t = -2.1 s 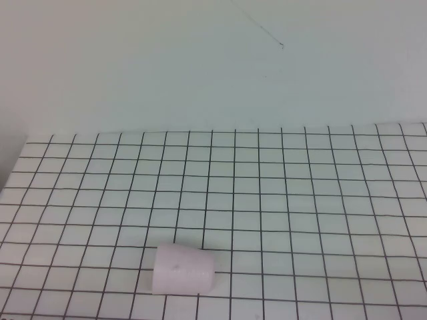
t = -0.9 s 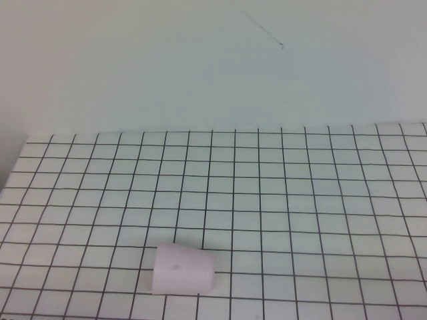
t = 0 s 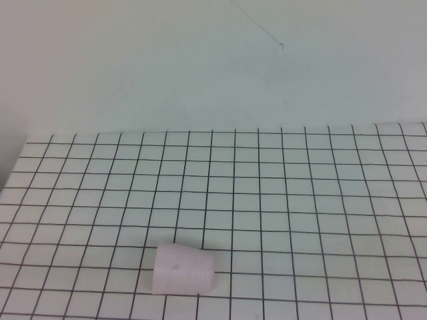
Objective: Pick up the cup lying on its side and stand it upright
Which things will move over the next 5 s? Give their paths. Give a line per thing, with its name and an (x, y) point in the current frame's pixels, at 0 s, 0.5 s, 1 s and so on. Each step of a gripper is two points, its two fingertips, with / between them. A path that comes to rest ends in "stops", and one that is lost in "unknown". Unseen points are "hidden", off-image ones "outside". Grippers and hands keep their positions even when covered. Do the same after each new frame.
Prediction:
pink cup: (183, 269) (183, 269) (183, 269) (183, 269) (183, 269) (183, 269) (183, 269) (183, 269) (198, 269) (265, 283) (302, 292)
robot's left gripper: outside outside outside (52, 276)/(52, 276) (122, 269)/(141, 263) (140, 241)/(164, 233) (149, 253)/(172, 243) (172, 254)/(183, 247) (203, 250)/(203, 250) (258, 278)/(258, 278) (284, 296)/(283, 296)

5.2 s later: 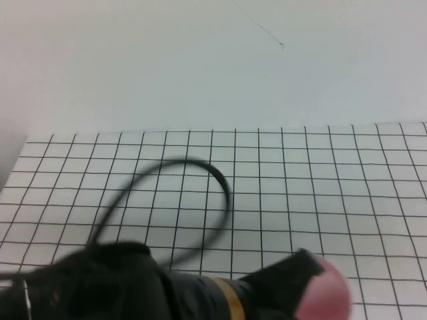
pink cup: (316, 295) (333, 304) (351, 313) (360, 318) (362, 314) (395, 295) (404, 228) (351, 208) (319, 201) (318, 208) (318, 208)
robot's left gripper: (319, 299)/(319, 300) outside outside outside outside outside (381, 280)/(381, 280) (215, 195)/(215, 195) (132, 220)/(132, 220) (135, 225)/(135, 225) (203, 217)/(204, 217)
robot's right gripper: outside outside (422, 312)/outside (386, 311)/(396, 282) (370, 298)/(378, 278) (395, 285)/(396, 282) outside (352, 184)/(353, 184) (334, 196)/(336, 196) (329, 177)/(349, 170) outside

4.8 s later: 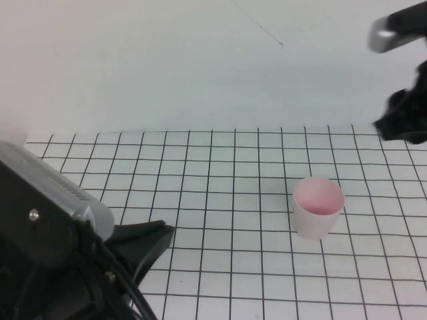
robot's left gripper: (178, 216)/(178, 216) (268, 234)/(268, 235) (280, 232)/(280, 232) (283, 230)/(283, 230) (269, 208)/(269, 208) (176, 134)/(176, 135) outside outside outside outside outside
robot's right gripper: (378, 128)/(399, 119) outside outside outside stops

